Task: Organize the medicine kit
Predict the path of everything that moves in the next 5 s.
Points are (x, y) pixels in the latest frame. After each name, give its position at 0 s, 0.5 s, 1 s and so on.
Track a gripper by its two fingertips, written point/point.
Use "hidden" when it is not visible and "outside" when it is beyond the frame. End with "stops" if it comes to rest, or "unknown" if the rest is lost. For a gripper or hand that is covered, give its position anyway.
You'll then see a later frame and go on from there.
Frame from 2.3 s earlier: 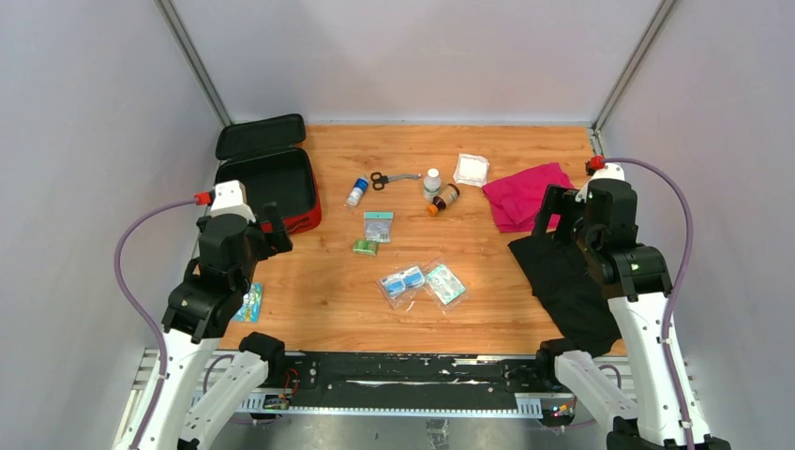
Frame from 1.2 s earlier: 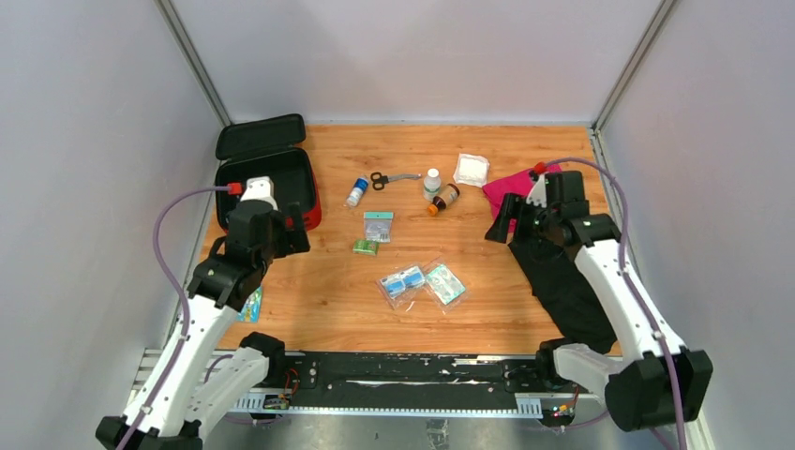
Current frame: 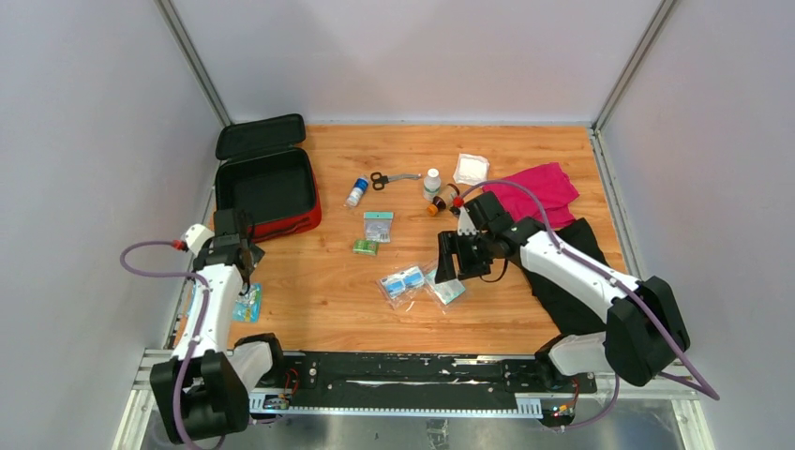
light blue printed packet: (247, 302) (247, 301) (245, 293) (246, 280) (250, 247) (269, 205) (285, 195) (289, 195) stops
robot's left gripper: (225, 293)/(247, 262) (228, 298)/(244, 268) (230, 291)/(239, 274) (236, 270)/(236, 270) (228, 237)/(228, 237) (277, 175)/(277, 174) (292, 184)/(292, 184) (291, 187)/(297, 188) (281, 165)/(306, 165) (334, 173)/(361, 179) (341, 184)/(366, 191)
robot's right gripper: (436, 280)/(458, 278) (440, 284)/(462, 281) (441, 286)/(463, 283) (441, 287)/(463, 284) (442, 287)/(464, 284) (442, 285)/(465, 283) (448, 285)/(471, 282) (451, 286)/(474, 284) stops

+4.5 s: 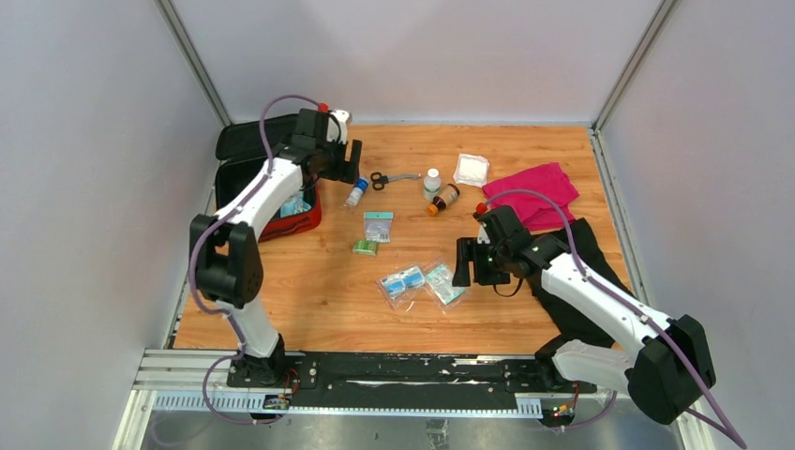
small white bottle with blue label: (356, 191) (356, 191) (356, 191) (356, 186) (331, 191) (299, 199) (268, 206) stops
robot's left gripper: (332, 169)/(359, 175) (341, 182)/(366, 189) (347, 194)/(363, 198) (352, 193)/(360, 195) (336, 163)/(343, 164) (259, 188)/(268, 186) (258, 208)/(271, 206) (257, 190)/(280, 186) (380, 220)/(402, 226) (380, 226)/(401, 232) (381, 229)/(397, 234)

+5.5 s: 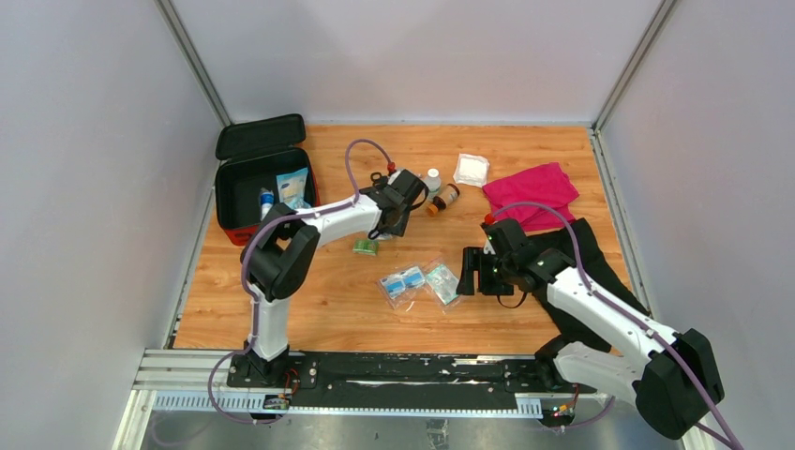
small zip bag with teal top: (380, 226) (381, 225) (378, 222) (357, 208) (328, 190) hidden (247, 214) hidden (246, 214) stops
robot's left gripper: (376, 222)/(393, 227) (380, 220)/(392, 223) (383, 224)/(384, 224) (377, 210)/(377, 210) (300, 174)/(300, 174) (248, 195)/(248, 195) (235, 203)/(257, 198) (303, 202)/(337, 200) (339, 240)/(372, 242) (347, 249)/(379, 251) (356, 244)/(383, 245)

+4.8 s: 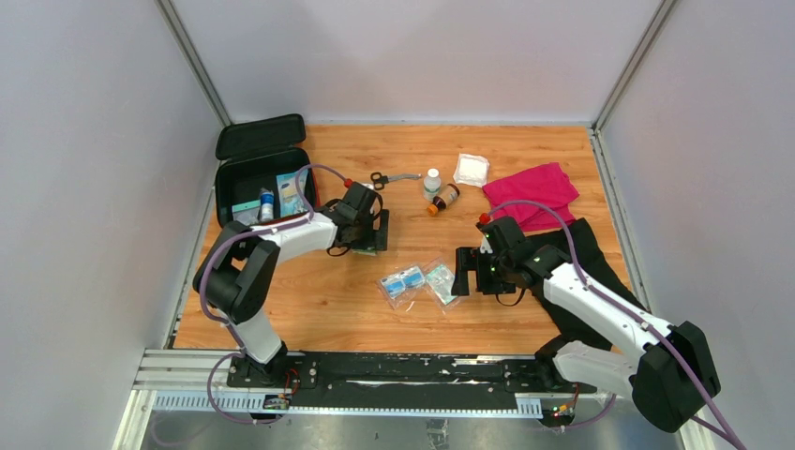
small green box: (365, 247) (365, 248) (365, 250) hidden hidden hidden (252, 183) stops
robot's left gripper: (351, 243)/(383, 245) (357, 246)/(381, 248) (355, 246)/(376, 248) (319, 188)/(340, 186) (253, 176)/(274, 170) (245, 180)/(265, 174) (236, 186)/(262, 176) (242, 157)/(275, 145) (324, 230)/(355, 228) (370, 276)/(391, 278) (379, 285)/(394, 287)
robot's right gripper: (453, 292)/(484, 290) (453, 292)/(484, 290) (453, 292)/(483, 291) (453, 292)/(484, 291) (453, 293)/(483, 292) (453, 297)/(482, 295) (459, 297)/(489, 295) (467, 291)/(498, 289) (467, 275)/(499, 274) (420, 257)/(443, 254) (409, 269)/(421, 268)

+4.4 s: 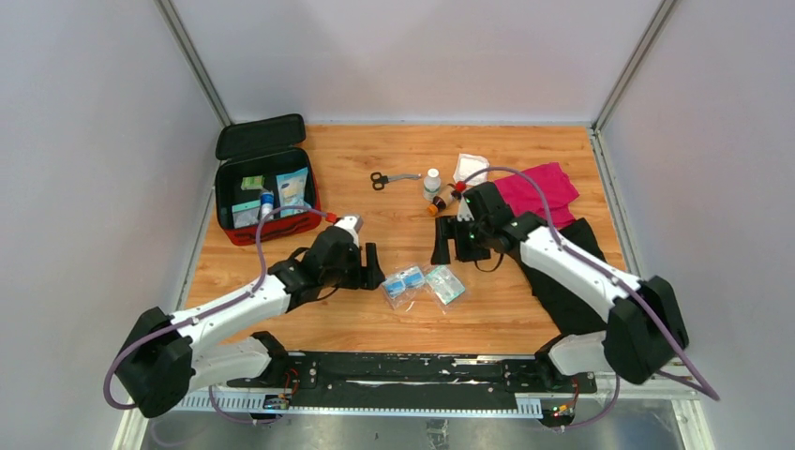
clear bag of blue wipes: (402, 285) (403, 285) (404, 285) (405, 285) (407, 274) (408, 260) (407, 243) (409, 253) (404, 244) (343, 208) (270, 177)
robot's left gripper: (360, 274)/(384, 276) (379, 282)/(394, 285) (383, 288)/(395, 290) (387, 287)/(397, 288) (382, 284)/(398, 287) (369, 241)/(396, 253) (370, 220)/(394, 248) (396, 243)/(404, 256) (400, 248)/(400, 248) (342, 199)/(342, 200) (261, 171)/(261, 170)
robot's right gripper: (432, 262)/(458, 259) (410, 267)/(424, 266) (409, 271)/(419, 270) (410, 271)/(421, 271) (419, 273)/(419, 273) (423, 243)/(423, 243) (424, 234)/(424, 234) (424, 248)/(424, 248) (428, 241)/(430, 232) (441, 230)/(457, 211) (447, 244)/(464, 230)

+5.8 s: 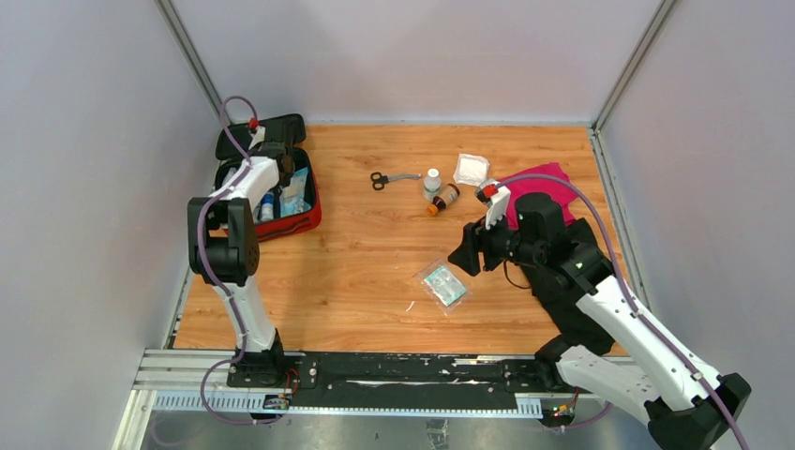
white gauze packet: (471, 169) (471, 169) (471, 169) (471, 169) (471, 169) (471, 169) (471, 169) (471, 169) (473, 165) (456, 165) (411, 177)
robot's left gripper: (231, 188)/(231, 188) (235, 192)/(243, 194) (252, 181)/(267, 181) (286, 186)/(304, 181) (322, 237)/(337, 234) (312, 234)/(331, 234) (309, 235)/(329, 234) (308, 235)/(329, 234) (309, 236)/(329, 235) (311, 232)/(336, 232) (324, 198)/(347, 199)
robot's right gripper: (449, 257)/(464, 245) (446, 259)/(462, 248) (453, 255)/(472, 245) (453, 267)/(478, 259) (457, 251)/(482, 248) (470, 188)/(495, 198) (481, 163)/(499, 169) (476, 173)/(490, 179) (483, 175)/(483, 176) (512, 126)/(512, 126) (434, 176)/(434, 176)

